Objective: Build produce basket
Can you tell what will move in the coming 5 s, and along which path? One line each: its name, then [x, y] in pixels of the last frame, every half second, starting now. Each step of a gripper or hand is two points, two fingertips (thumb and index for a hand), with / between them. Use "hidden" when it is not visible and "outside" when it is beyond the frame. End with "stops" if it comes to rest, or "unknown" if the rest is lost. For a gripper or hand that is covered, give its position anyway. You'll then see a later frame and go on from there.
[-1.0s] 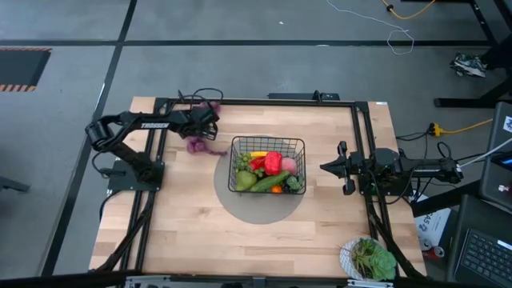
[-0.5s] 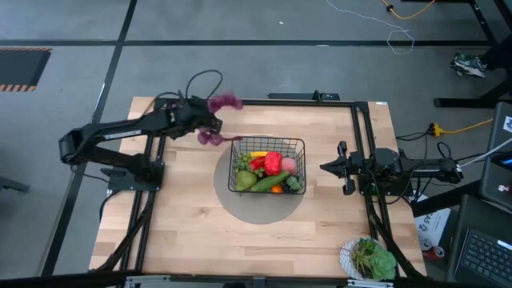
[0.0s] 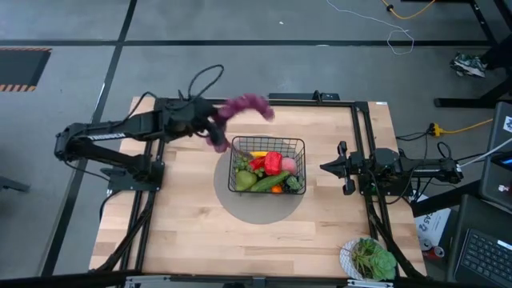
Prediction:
string of purple onions: [235, 122] [260, 144] [265, 154] stops
robot's left gripper: [222, 106]/[229, 114] [250, 131]/[253, 141] [259, 144]/[262, 153] [259, 143]/[263, 153] [260, 138]/[266, 149] [256, 137]/[261, 148] [232, 127]/[237, 139] [213, 134]/[216, 146] [200, 137]/[203, 148] [201, 141]/[203, 152] [204, 149]/[205, 161]

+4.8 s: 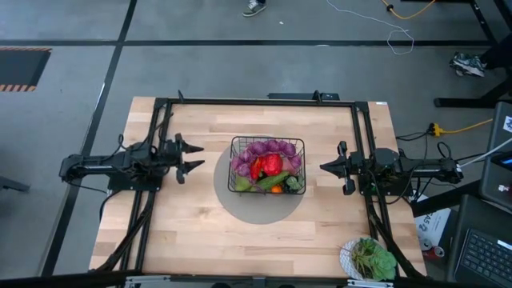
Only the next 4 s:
yellow tray of produce: hidden hidden hidden [79, 13] [22, 67] [0, 154] hidden hidden hidden
human hand: outside outside outside outside [38, 45]/[48, 63] [1, 133]/[8, 147] outside outside outside

